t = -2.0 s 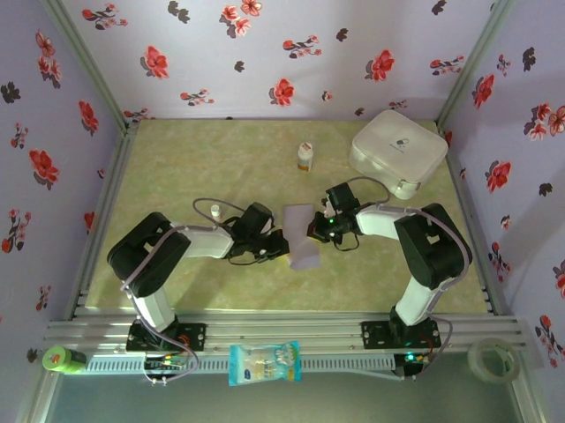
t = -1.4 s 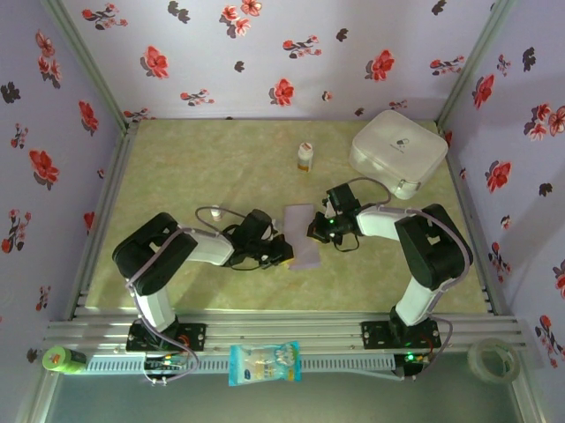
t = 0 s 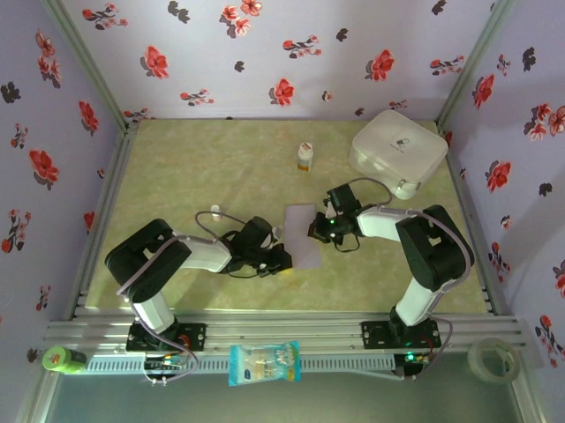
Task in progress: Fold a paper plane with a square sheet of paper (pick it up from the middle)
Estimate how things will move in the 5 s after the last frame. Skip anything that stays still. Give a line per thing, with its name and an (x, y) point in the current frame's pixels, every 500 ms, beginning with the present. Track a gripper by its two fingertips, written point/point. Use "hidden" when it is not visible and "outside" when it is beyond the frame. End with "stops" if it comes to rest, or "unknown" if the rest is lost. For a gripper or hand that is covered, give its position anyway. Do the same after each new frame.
robot's left gripper: (293, 267)/(293, 267) (292, 238)/(293, 238) (291, 225)/(292, 225) (290, 228)/(290, 228) (290, 219)/(290, 219) (288, 221)/(289, 221) (289, 215)/(290, 215) (284, 209)/(285, 209) (279, 197)/(280, 196) (295, 212)/(297, 212) (295, 220)/(297, 220)
robot's right gripper: (311, 236)/(311, 236) (311, 236)/(311, 236) (311, 236)/(311, 236) (311, 236)/(311, 236) (312, 236)/(312, 236) (312, 236)/(312, 236) (312, 236)/(312, 236) (312, 235)/(312, 235) (312, 235)/(312, 235) (311, 225)/(313, 226) (322, 246)/(327, 250)

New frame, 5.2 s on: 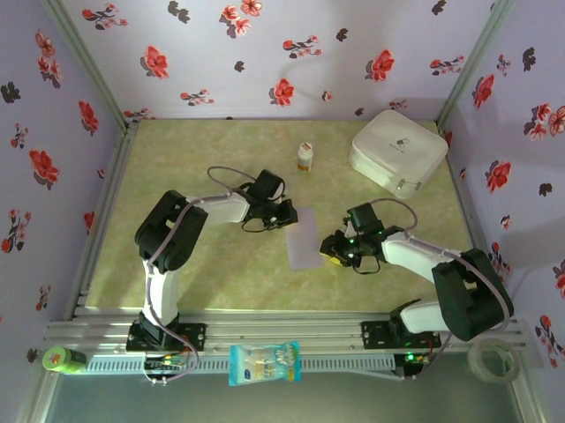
robot's left gripper: (295, 221)/(296, 221) (294, 225)/(295, 224) (294, 224)/(296, 224) (300, 219)/(301, 219) (298, 218)/(300, 218) (298, 218)/(300, 218) (297, 218)/(301, 217) (291, 217)/(298, 215) (292, 226)/(295, 225) (292, 239)/(295, 239) (292, 239)/(296, 239)
robot's right gripper: (322, 252)/(329, 257) (319, 254)/(327, 261) (315, 245)/(323, 252) (314, 238)/(320, 245) (315, 232)/(321, 240) (314, 232)/(320, 239) (314, 233)/(317, 237) (313, 231)/(316, 235) (311, 233)/(314, 237) stops

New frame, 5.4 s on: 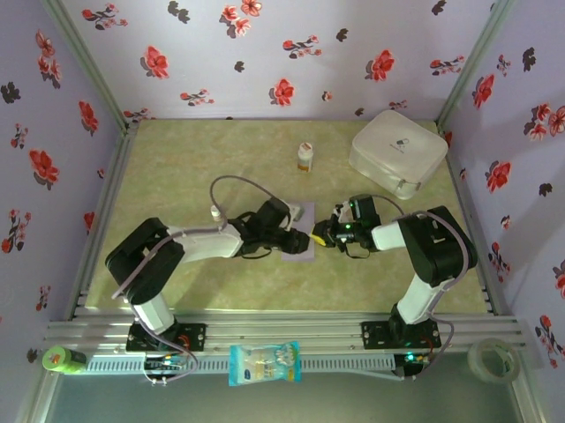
robot's left gripper: (298, 240)/(308, 242) (303, 248)/(316, 263) (302, 245)/(313, 260) (307, 251)/(308, 252) (307, 246)/(307, 246) (313, 247)/(313, 247) (311, 247)/(311, 247) (304, 240)/(304, 240) (299, 243)/(299, 243) stops
robot's right gripper: (310, 234)/(311, 236) (310, 234)/(311, 235) (310, 234)/(311, 236) (310, 233)/(312, 236) (327, 220)/(333, 228) (331, 241)/(331, 241) (318, 252)/(318, 252) stops

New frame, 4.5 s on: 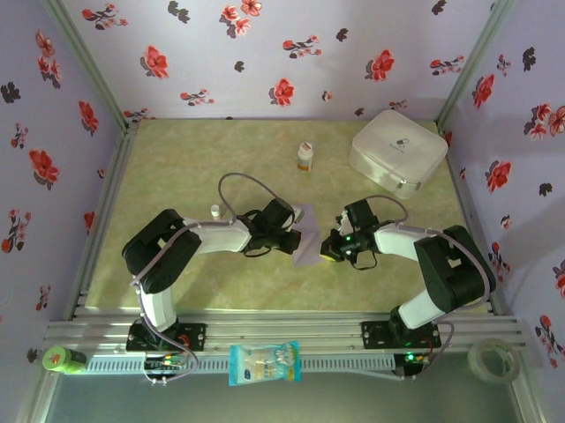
robot's right gripper: (322, 254)/(322, 254) (322, 254)/(322, 254) (322, 254)/(322, 254) (322, 254)/(322, 254) (322, 254)/(322, 254) (322, 254)/(322, 254) (322, 254)/(322, 254) (316, 237)/(317, 237) (305, 232)/(305, 232) (305, 238)/(305, 238) (308, 234)/(308, 234)

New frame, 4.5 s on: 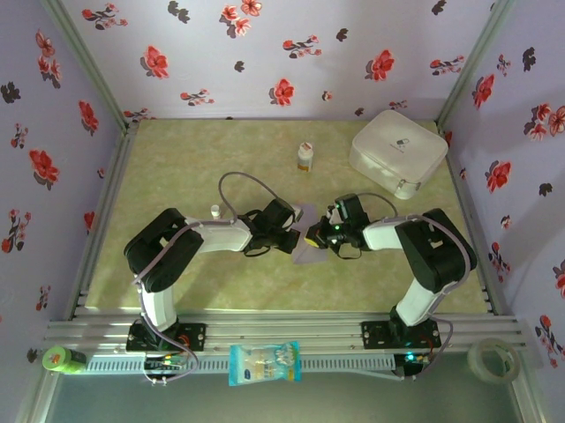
robot's left gripper: (294, 240)/(294, 240) (294, 240)/(294, 240) (295, 239)/(295, 239) (295, 239)/(295, 239) (295, 239)/(295, 239) (295, 239)/(295, 239) (289, 231)/(291, 231) (307, 242)/(307, 242) (307, 250)/(307, 250) (305, 254)/(305, 254) (301, 258)/(301, 258)
robot's right gripper: (305, 238)/(305, 238) (308, 233)/(308, 233) (315, 232)/(315, 232) (319, 221)/(319, 221) (308, 231)/(308, 231) (309, 238)/(309, 238) stops

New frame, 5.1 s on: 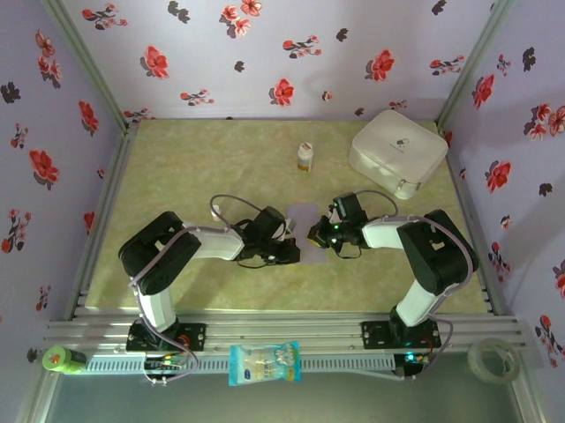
robot's left gripper: (300, 259)/(300, 259) (296, 265)/(296, 265) (305, 248)/(305, 248) (303, 255)/(303, 255) stops
robot's right gripper: (309, 238)/(310, 238) (310, 238)/(310, 238) (309, 238)/(310, 238) (311, 238)/(311, 238) (308, 239)/(308, 239) (316, 238)/(316, 238) (327, 230)/(328, 230) (317, 225)/(317, 225) (322, 235)/(322, 236) (323, 223)/(323, 223) (321, 238)/(321, 238)

